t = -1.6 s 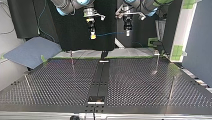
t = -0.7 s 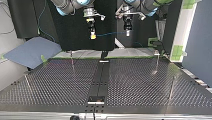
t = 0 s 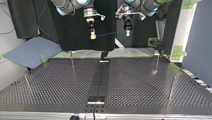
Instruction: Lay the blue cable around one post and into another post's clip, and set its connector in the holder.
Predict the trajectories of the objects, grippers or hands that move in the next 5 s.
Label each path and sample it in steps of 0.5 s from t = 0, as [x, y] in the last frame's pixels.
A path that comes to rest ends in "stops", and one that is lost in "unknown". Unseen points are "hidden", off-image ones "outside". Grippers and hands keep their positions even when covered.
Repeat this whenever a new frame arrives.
blue cable: [119, 33] [119, 33] [119, 33] [119, 33] [119, 33] [122, 28] [122, 28] [122, 32] [123, 39] [126, 45] [132, 51]
robot's left gripper: [128, 35] [128, 35] [128, 35] [128, 35] [128, 35] [128, 31] [127, 30] [125, 37] [129, 45] [138, 49] [152, 53]
robot's right gripper: [93, 36] [93, 36] [93, 36] [93, 36] [93, 36] [94, 30] [94, 29] [93, 33] [92, 40] [92, 48] [94, 54]

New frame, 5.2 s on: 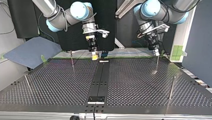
blue cable: [134, 54] [141, 58] [146, 64] [151, 70] [155, 75] [159, 78] [160, 79] [159, 79] [156, 81] [154, 83] [152, 83]
robot's left gripper: [158, 55] [171, 59] [176, 66] [188, 75] [205, 87] [210, 90] [207, 93] [193, 92] [183, 91] [182, 88] [180, 87]
robot's right gripper: [95, 56] [98, 62] [100, 67] [101, 70] [103, 72] [103, 73] [107, 74] [111, 77] [109, 78] [105, 78] [100, 76]

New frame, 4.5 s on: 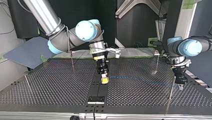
blue cable: [154, 83] [152, 83] [149, 83] [146, 83] [143, 82] [139, 81] [136, 78] [134, 74] [133, 71] [132, 63] [131, 70]
robot's left gripper: [182, 88] [180, 87] [176, 87] [177, 86] [173, 85] [172, 85] [172, 85] [172, 85] [172, 85] [171, 85] [170, 85]
robot's right gripper: [105, 78] [100, 76] [95, 73] [92, 70] [85, 67] [75, 63] [67, 57] [67, 47] [66, 36] [64, 31] [61, 34]

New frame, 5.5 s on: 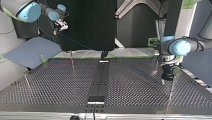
blue cable: [131, 65] [133, 64] [134, 64] [136, 63] [137, 63] stops
robot's left gripper: [168, 85] [160, 82] [156, 77] [156, 70] [160, 64] [170, 64] [186, 69] [185, 76] [188, 82] [181, 73] [179, 70]
robot's right gripper: [56, 32] [57, 36] [59, 39] [60, 40] [61, 40] [61, 40] stops

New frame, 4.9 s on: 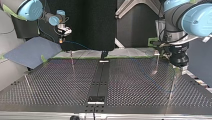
robot's left gripper: [179, 69] [176, 67] [176, 60] [177, 54] [177, 54] [172, 54] [148, 49] [129, 39] [120, 35] [112, 37] [107, 34]

